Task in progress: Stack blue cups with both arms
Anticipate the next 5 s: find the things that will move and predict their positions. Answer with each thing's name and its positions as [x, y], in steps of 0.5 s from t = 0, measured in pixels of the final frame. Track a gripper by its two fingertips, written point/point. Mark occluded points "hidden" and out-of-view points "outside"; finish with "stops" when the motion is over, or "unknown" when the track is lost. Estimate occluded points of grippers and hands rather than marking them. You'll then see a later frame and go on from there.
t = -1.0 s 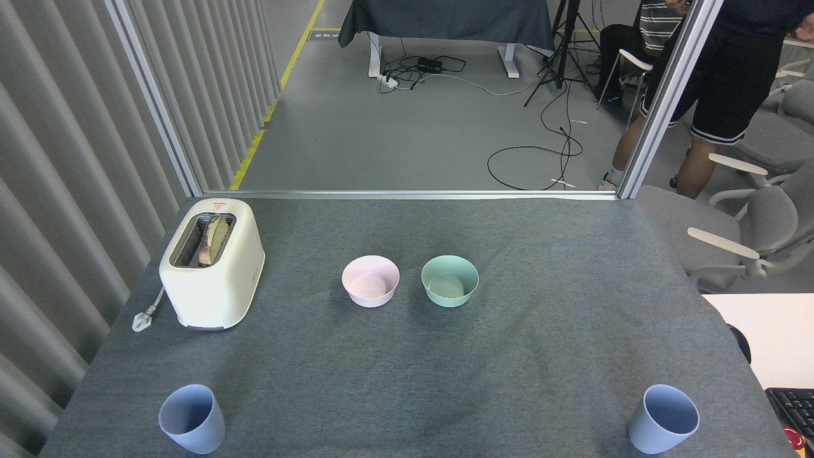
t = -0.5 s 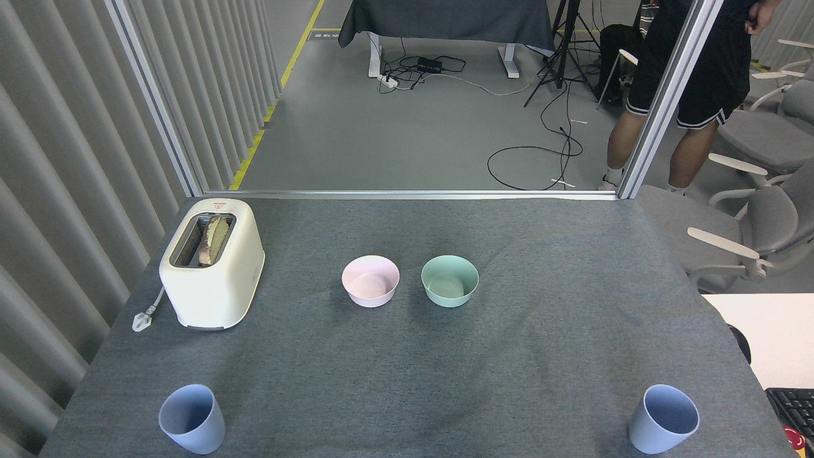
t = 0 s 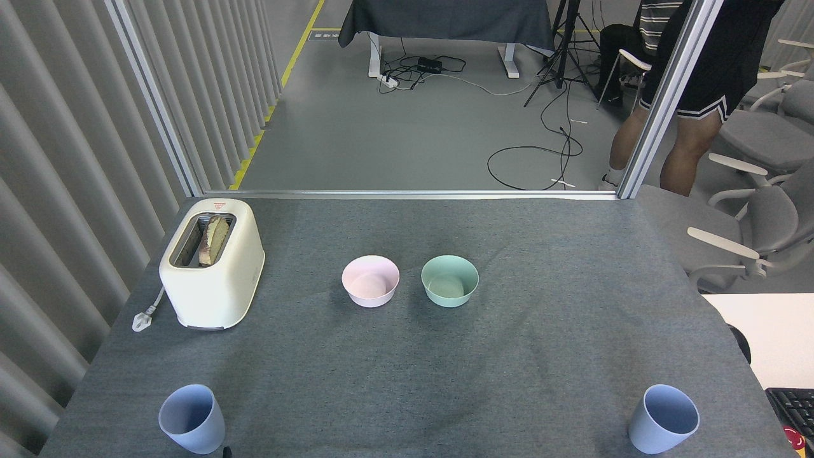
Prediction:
blue cup: [192, 419] [192, 419] [192, 419] [192, 419] [200, 413] [294, 405] [375, 404] [385, 408] stops
left gripper: [163, 457]/[228, 448] [172, 440]/[236, 431] [168, 430]/[232, 420] [167, 426]/[231, 409] [176, 421]/[235, 400] [268, 413]/[325, 399] [350, 407]/[403, 401] [359, 407]/[415, 408] [335, 412]/[395, 425] [229, 457]/[293, 448] outside

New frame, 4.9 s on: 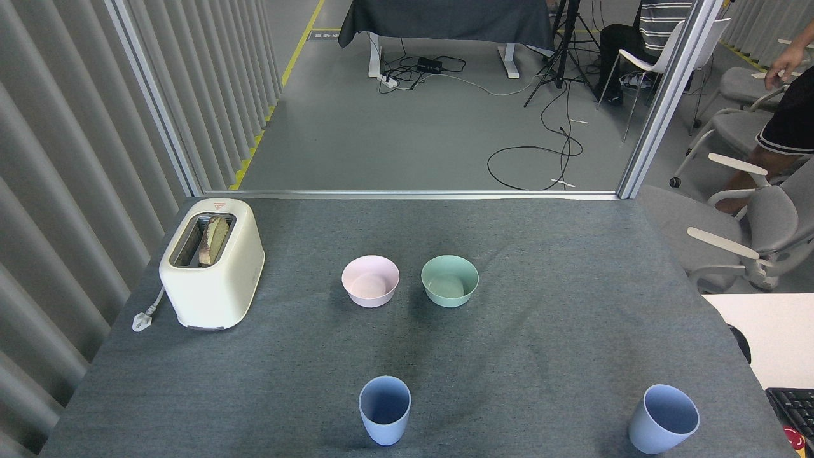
blue cup: [664, 419] [664, 419] [664, 419] [664, 419] [662, 413] [563, 350] [436, 337] [395, 369] [395, 382] [384, 390] [384, 392]
right gripper: outside outside [627, 431]/[689, 440] [626, 422]/[689, 433] [627, 409]/[688, 427] [534, 350]/[589, 361] [408, 344]/[464, 342] [366, 378]/[425, 372] [366, 391]/[426, 381] [373, 390]/[434, 369] [453, 343]/[516, 337]

